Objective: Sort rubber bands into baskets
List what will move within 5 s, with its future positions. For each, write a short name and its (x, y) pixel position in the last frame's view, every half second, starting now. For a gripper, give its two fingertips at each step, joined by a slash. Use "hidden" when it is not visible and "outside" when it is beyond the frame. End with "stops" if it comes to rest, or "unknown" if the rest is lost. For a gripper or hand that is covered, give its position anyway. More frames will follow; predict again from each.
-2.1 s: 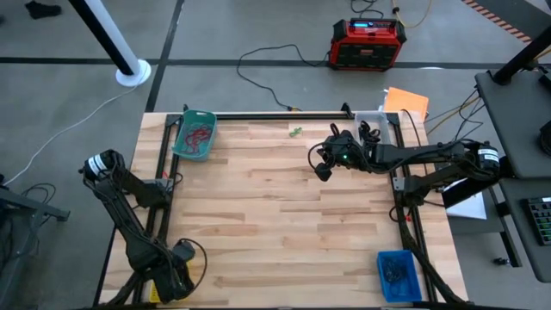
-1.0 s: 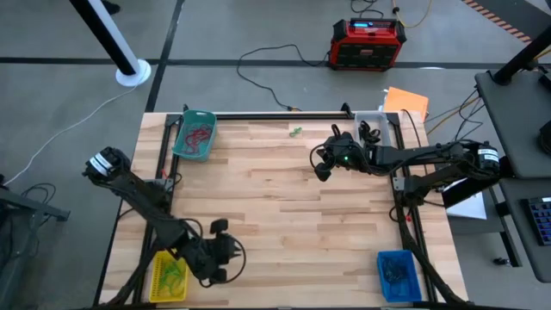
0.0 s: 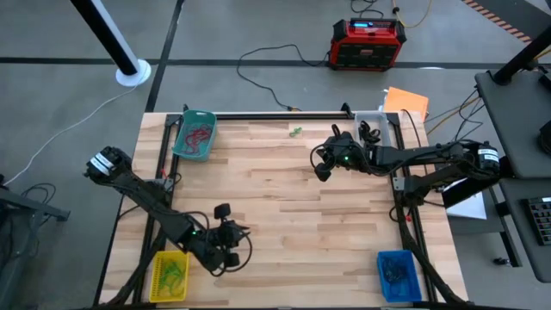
green rubber band: (295, 132) (295, 132) hidden hidden hidden hidden hidden hidden hidden (277, 191) (277, 192)
robot's left gripper: (249, 230)/(250, 232) (250, 228)/(250, 230) (250, 228)/(251, 230) (245, 205)/(245, 208) (237, 213)/(237, 216) (238, 208)/(238, 210) (238, 207)/(238, 210) (240, 206)/(241, 208) (250, 208)/(252, 219) (259, 203)/(263, 218) (265, 191)/(269, 204)
robot's right gripper: (316, 151)/(316, 151) (316, 151)/(316, 151) (316, 151)/(316, 151) (297, 132)/(297, 131) (285, 128)/(286, 128) (290, 130)/(293, 127) (291, 138)/(298, 132) (293, 143)/(293, 143) (278, 173)/(278, 173) (277, 192)/(277, 192) (276, 191)/(276, 191)

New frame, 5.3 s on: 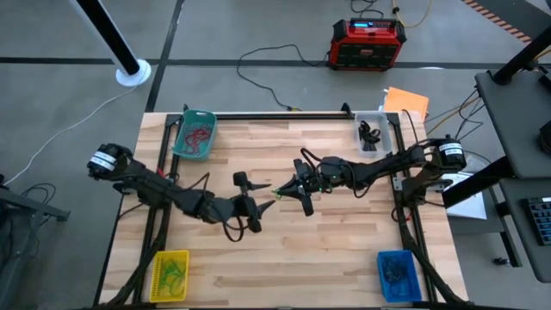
green rubber band: (277, 193) (277, 193) (278, 194) (277, 194) (263, 189) (243, 222) (220, 259) hidden hidden hidden hidden
robot's left gripper: (271, 186)/(275, 200) (274, 187)/(277, 200) (275, 193)/(275, 194) (274, 194)/(274, 194) (266, 191)/(266, 191) (248, 225)/(248, 225) (205, 269)/(205, 269) (178, 284)/(178, 284) (169, 274)/(169, 275) (172, 268)/(174, 275) (222, 237)/(223, 243)
robot's right gripper: (276, 192)/(276, 192) (276, 192)/(276, 192) (276, 192)/(276, 192) (278, 195)/(277, 191) (280, 199)/(280, 190) (281, 193)/(282, 185) (282, 193)/(283, 185) (282, 193)/(283, 185) (282, 193)/(283, 184) (282, 192)/(283, 183) (284, 200)/(283, 191)

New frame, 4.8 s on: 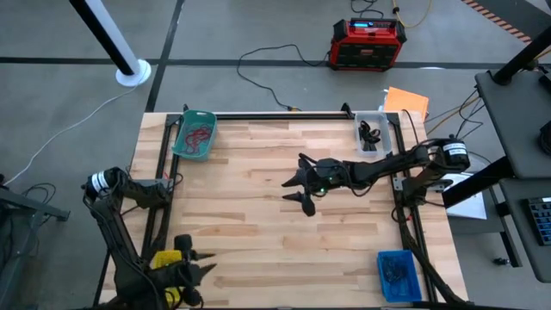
robot's left gripper: (214, 257)/(215, 265) (233, 227)/(234, 230) (255, 220)/(255, 220) (229, 188)/(229, 188) (215, 183)/(215, 183) (214, 182)/(214, 182) (217, 187)/(217, 187) (217, 188)/(217, 188) (217, 183)/(217, 183) (218, 182)/(218, 182) (201, 147)/(201, 147)
robot's right gripper: (282, 195)/(281, 186) (295, 202)/(293, 194) (310, 196)/(309, 191) (315, 173)/(315, 169) (327, 164)/(327, 160) (343, 166)/(343, 163) (347, 171)/(346, 168) (356, 171)/(355, 168) (360, 172)/(359, 169) (353, 168)/(353, 165) (350, 170)/(351, 167)

